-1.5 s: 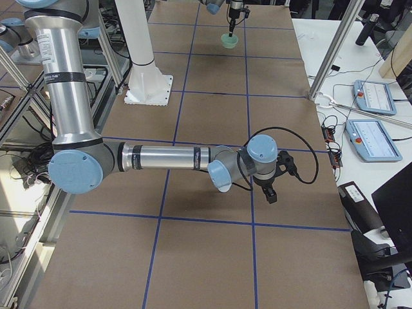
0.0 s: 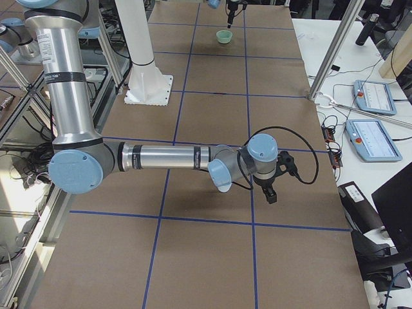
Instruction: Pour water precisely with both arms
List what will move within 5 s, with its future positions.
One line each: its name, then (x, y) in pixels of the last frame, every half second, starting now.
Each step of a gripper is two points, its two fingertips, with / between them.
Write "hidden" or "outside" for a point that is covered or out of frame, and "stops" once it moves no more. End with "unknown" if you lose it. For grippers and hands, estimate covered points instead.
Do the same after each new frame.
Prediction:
robot's left gripper: (230, 26)/(229, 30) (237, 15)/(235, 20) (243, 3)/(242, 8) outside/(243, 1) outside outside outside outside stops
robot's right gripper: (260, 179)/(269, 199) (264, 177)/(271, 197) (258, 171)/(262, 191) (247, 177)/(251, 198) (244, 182)/(246, 203) (242, 183)/(244, 203) (241, 183)/(244, 204) (242, 182)/(245, 202) stops

